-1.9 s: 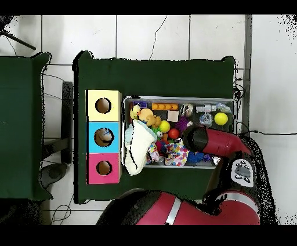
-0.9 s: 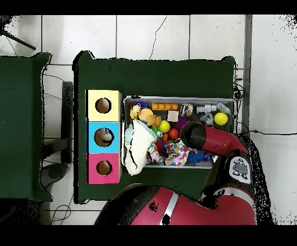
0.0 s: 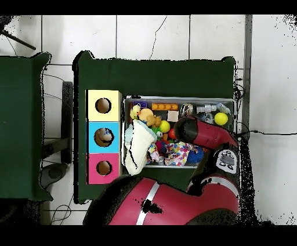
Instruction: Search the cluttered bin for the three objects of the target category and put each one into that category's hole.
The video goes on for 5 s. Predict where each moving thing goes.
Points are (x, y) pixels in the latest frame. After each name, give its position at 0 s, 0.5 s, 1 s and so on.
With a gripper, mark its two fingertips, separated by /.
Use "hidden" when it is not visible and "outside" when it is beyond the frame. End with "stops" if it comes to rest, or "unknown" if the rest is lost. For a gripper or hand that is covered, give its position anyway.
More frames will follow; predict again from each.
gripper: (197, 121)/(199, 122) (198, 121)/(207, 124) (204, 120)/(213, 123) (205, 120)/(212, 123) (208, 122)/(211, 123) (208, 122)/(211, 123) (208, 123)/(210, 123) (210, 118)/(210, 118) (218, 119)/(218, 119) (221, 123)/(221, 123) (213, 122)/(213, 122)

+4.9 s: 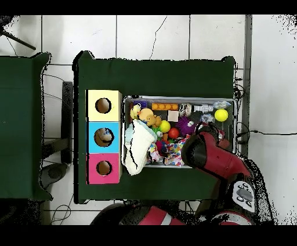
white baseball: hidden hidden hidden hidden hidden hidden (206, 133) (205, 133) (205, 133) (205, 133) (198, 130)
gripper: (215, 123)/(215, 123) (209, 121)/(209, 121) (203, 121)/(203, 121) (190, 112)/(192, 113) (185, 106)/(194, 109) (208, 115)/(216, 119) (226, 130)/(234, 134) (219, 133)/(227, 136) (217, 133)/(225, 137) (216, 133)/(224, 136) (208, 131)/(216, 134)

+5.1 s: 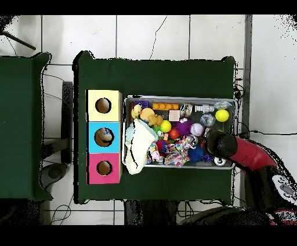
white baseball: (197, 129) (192, 132) (194, 129) (194, 127) (196, 125) hidden hidden (197, 123) stops
gripper: (206, 130)/(214, 134) (199, 128)/(207, 131) (194, 119)/(201, 122) (193, 117)/(201, 120) (194, 115)/(203, 117) (198, 114)/(207, 115) (207, 114)/(217, 115) (213, 112)/(223, 113) (217, 116)/(227, 117) (215, 119)/(225, 121) (210, 121)/(219, 123)

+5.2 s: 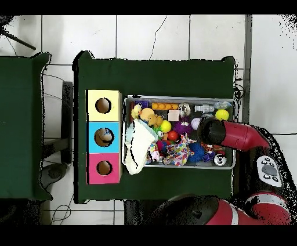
gripper: (209, 121)/(217, 123) (207, 121)/(216, 123) (208, 119)/(217, 121) (213, 114)/(222, 116) (213, 112)/(222, 114) (209, 110)/(218, 113) (202, 107)/(211, 109) (203, 106)/(212, 108) (204, 107)/(213, 109) (205, 107)/(213, 110) (208, 108)/(217, 110)

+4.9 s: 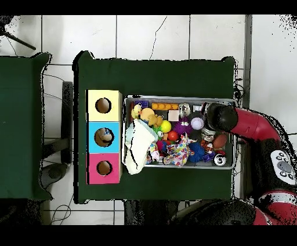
gripper: (207, 108)/(216, 110) (207, 107)/(216, 110) (207, 108)/(215, 111) (206, 113)/(215, 116) (205, 117)/(213, 120) (205, 120)/(213, 123) (207, 120)/(216, 122) (207, 120)/(215, 123) (207, 119)/(215, 122) (209, 120)/(213, 121) (209, 120)/(213, 121)

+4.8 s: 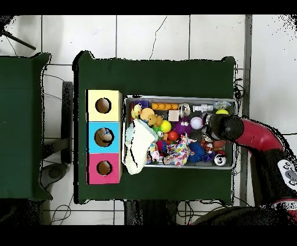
white baseball: (196, 123) (195, 125) (202, 123) (208, 122) (209, 123) (209, 123) (209, 123) (209, 123) (209, 123) (209, 123) hidden
gripper: (209, 120)/(213, 121) (208, 122)/(212, 124) (211, 120)/(215, 121) (212, 123)/(216, 124) (203, 135)/(208, 136) (190, 149)/(194, 150) (180, 155)/(185, 156) (177, 152)/(182, 153) (176, 147)/(180, 148) (175, 139)/(180, 140) (175, 126)/(180, 127)

